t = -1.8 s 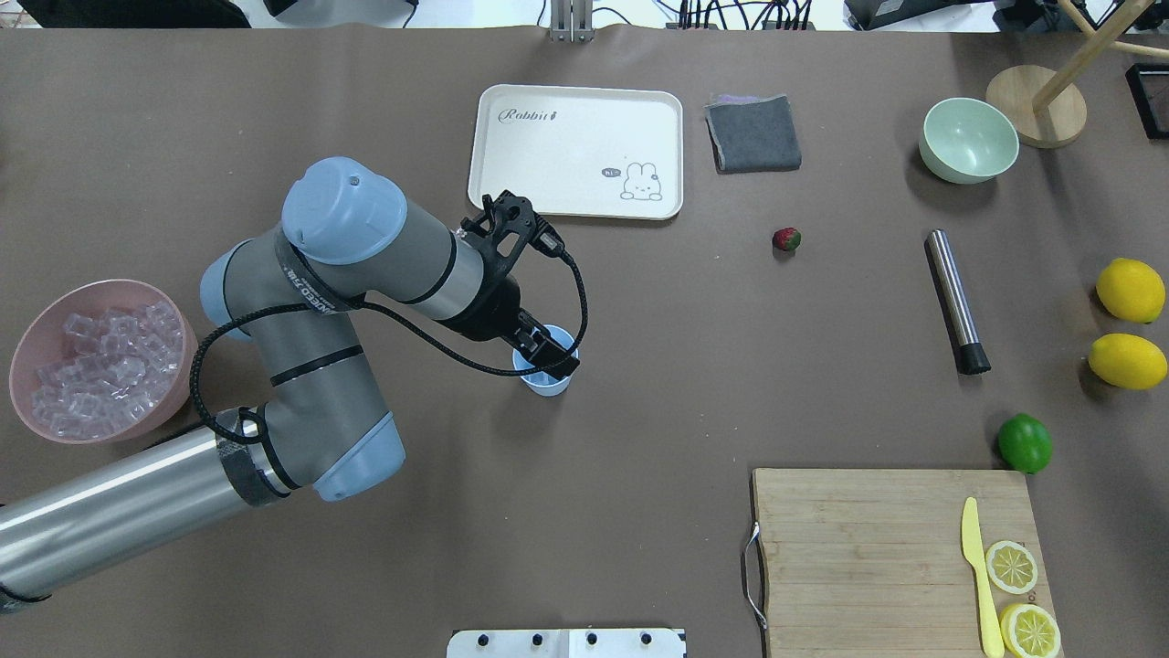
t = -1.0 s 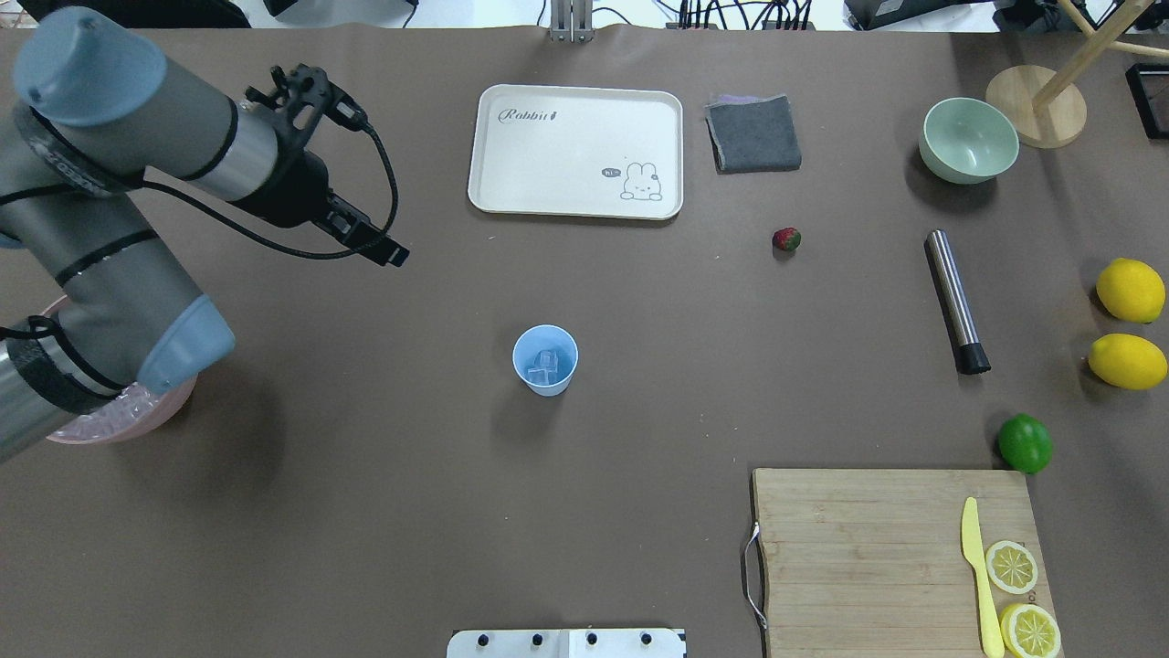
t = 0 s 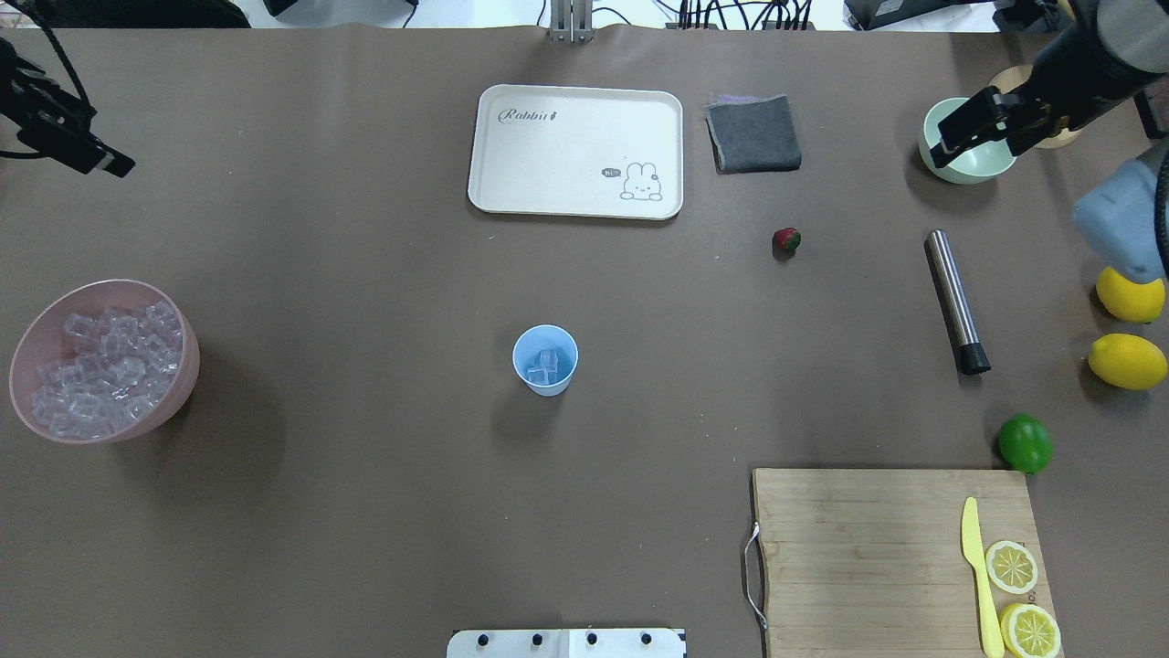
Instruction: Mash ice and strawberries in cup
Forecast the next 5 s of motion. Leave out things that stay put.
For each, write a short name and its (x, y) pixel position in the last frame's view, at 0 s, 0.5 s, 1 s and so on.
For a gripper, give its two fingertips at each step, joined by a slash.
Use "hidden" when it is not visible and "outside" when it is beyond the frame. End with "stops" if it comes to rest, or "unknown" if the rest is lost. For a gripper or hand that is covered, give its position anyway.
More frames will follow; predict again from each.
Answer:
robot's left gripper: (95, 121)/(130, 169) outside/(25, 145) outside outside outside outside outside outside outside outside outside
robot's right gripper: (939, 160)/(1009, 148) (853, 198)/(920, 180) (801, 230)/(859, 207) (754, 228)/(808, 203) (749, 245)/(802, 218) (759, 250)/(806, 223) (759, 250)/(802, 225) (766, 241)/(784, 230) (764, 184)/(784, 173) (733, 159)/(753, 148) (657, 192)/(678, 181)

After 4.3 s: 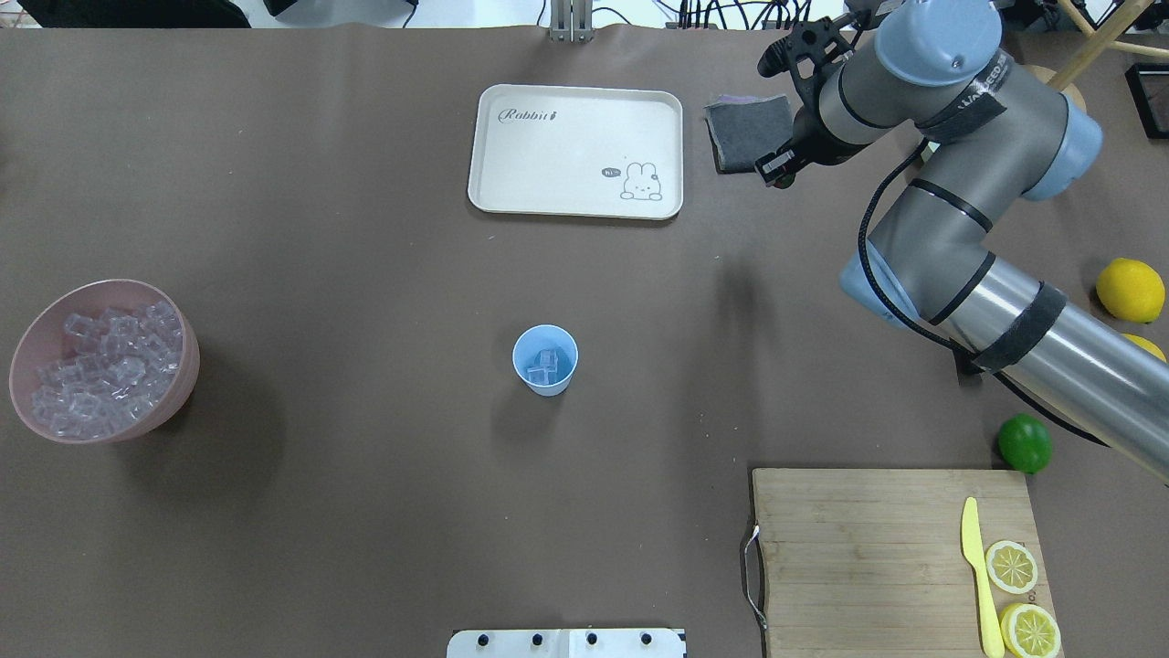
robot's right gripper: (749, 165)/(769, 154) (699, 172)/(720, 161) (602, 216)/(624, 205) (550, 262)/(572, 249) (538, 296)/(559, 283) (527, 335)/(548, 321) (522, 356)/(552, 335) (523, 346)/(582, 305) (611, 257)/(672, 224) (763, 188)/(828, 169) (869, 192)/(939, 183)

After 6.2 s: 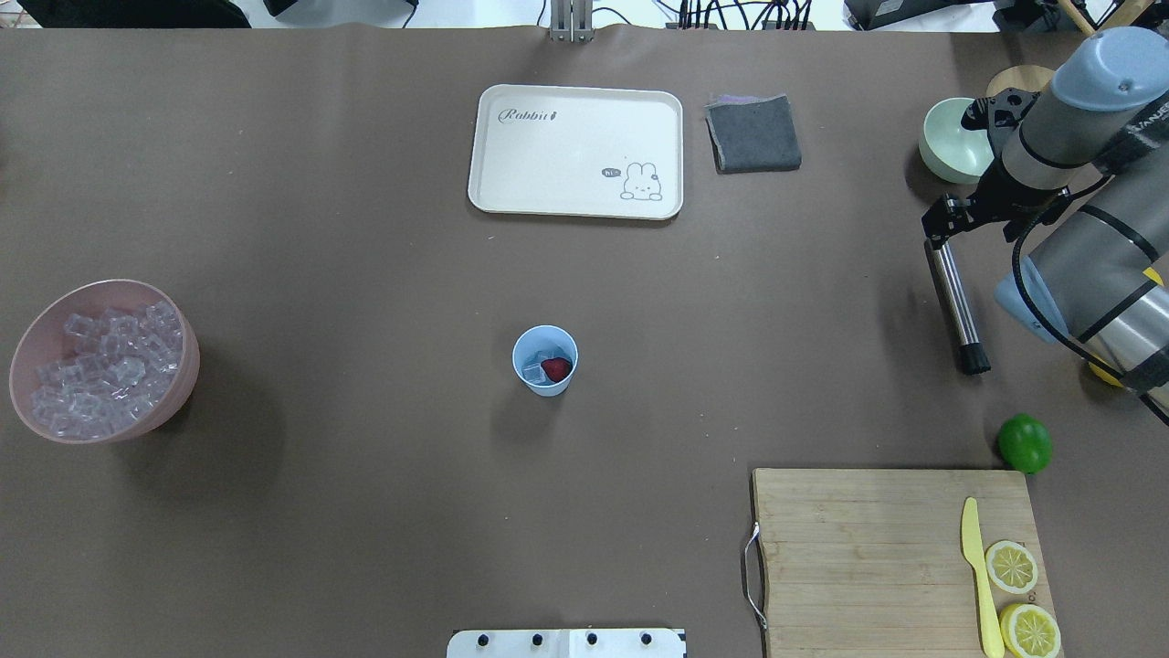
steel muddler with black tip: (957, 302) (957, 302) (957, 302) (957, 302) (957, 302) (956, 300) (954, 299) (950, 264) (952, 211) (954, 139) (924, 102)
robot's right gripper: (932, 245)/(999, 238) (924, 255)/(988, 250) (919, 257)/(982, 254) (916, 256)/(977, 253) (923, 261)/(966, 259) (927, 263)/(958, 262) (929, 265)/(947, 264) (925, 227)/(943, 227) (933, 160)/(952, 159) (938, 80)/(959, 79) (902, 34)/(925, 31)

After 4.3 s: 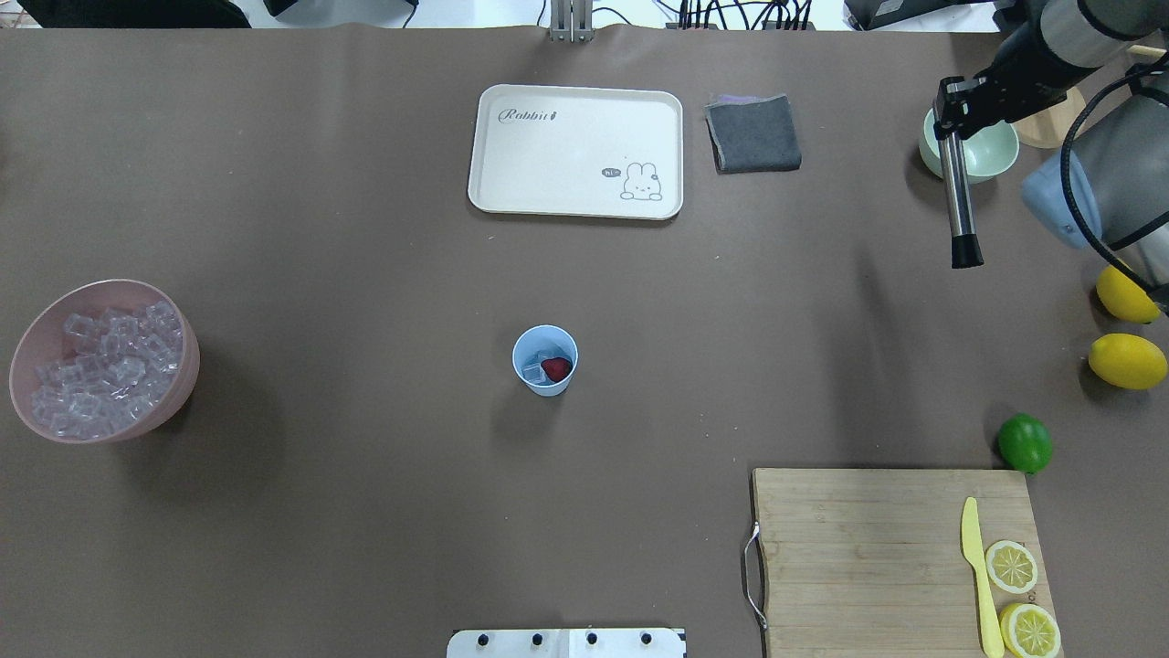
steel muddler with black tip: (955, 181) (941, 114) (859, 93) (741, 103) (628, 138) (583, 188) (589, 197) (565, 231) (548, 259) (543, 276) (540, 290)
robot's right gripper: (937, 111)/(958, 110) (930, 50)/(952, 48) (835, 18)/(859, 16) (705, 32)/(729, 29) (618, 80)/(643, 78) (580, 139)/(604, 137) (578, 163)/(603, 159) (552, 197)/(578, 193) (536, 229)/(561, 224) (530, 245)/(555, 240) (527, 259)/(551, 254)

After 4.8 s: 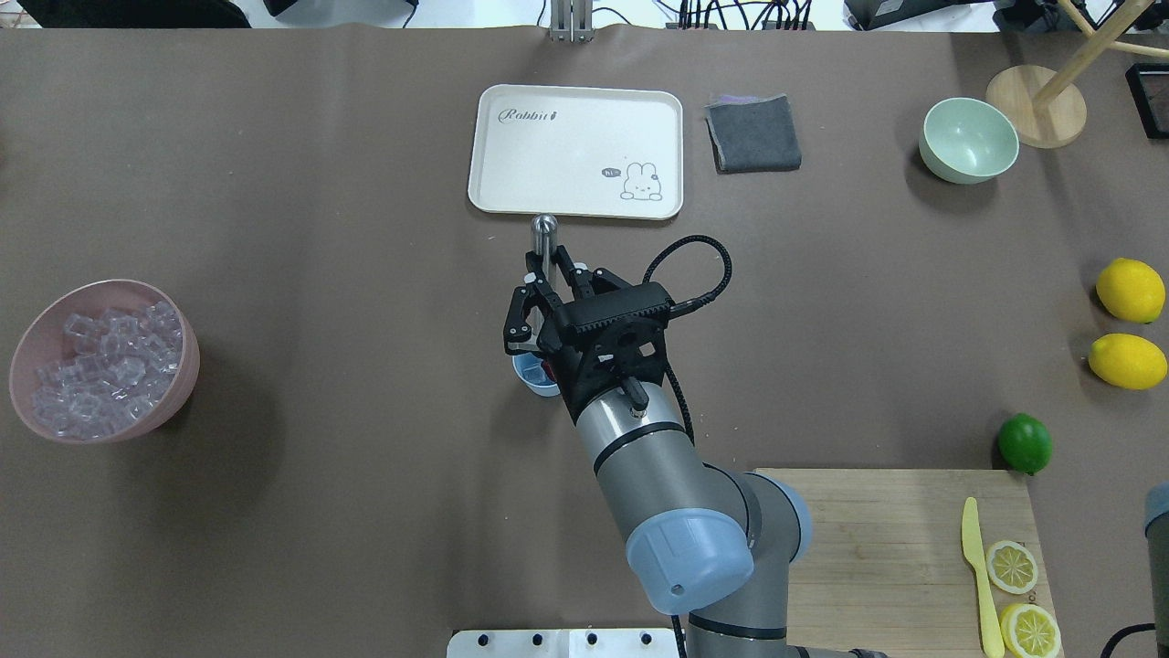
steel muddler with black tip: (541, 287) (539, 295) (537, 298) (538, 277) (539, 260) (539, 264) (539, 281) (538, 295) (537, 307) (532, 287) (570, 228)
robot's right gripper: (528, 255)/(552, 249) (525, 265)/(549, 260) (523, 272)/(547, 266) (522, 256)/(546, 251) (523, 224)/(548, 218) (524, 234)/(549, 227) (526, 252)/(550, 246) (522, 272)/(546, 265) (521, 279)/(545, 272) (514, 259)/(538, 252) (560, 186)/(583, 179)

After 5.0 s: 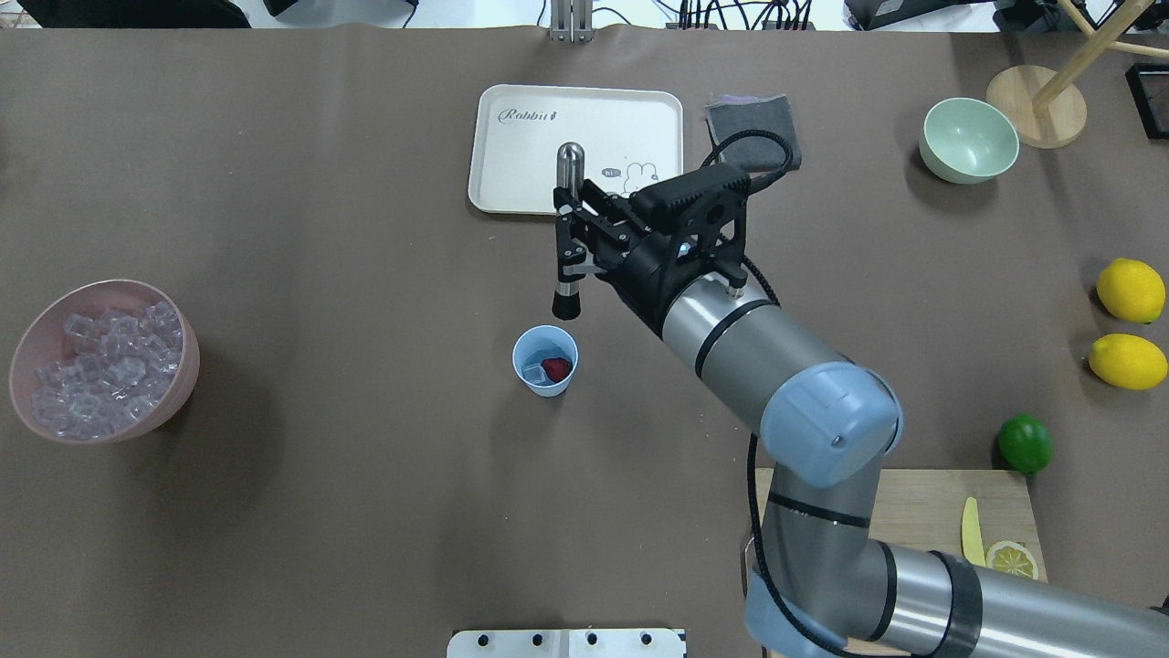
steel muddler with black tip: (568, 230) (626, 196) (771, 176) (879, 188) (952, 230) (946, 296) (953, 313) stops
robot's right gripper: (556, 191)/(579, 184) (668, 125)/(688, 122) (817, 111)/(834, 112) (933, 141)/(947, 145) (951, 202)/(965, 206) (929, 255)/(943, 257) (931, 272)/(945, 274) (940, 248)/(983, 253) (1007, 189)/(1058, 199) (1125, 129)/outside outside

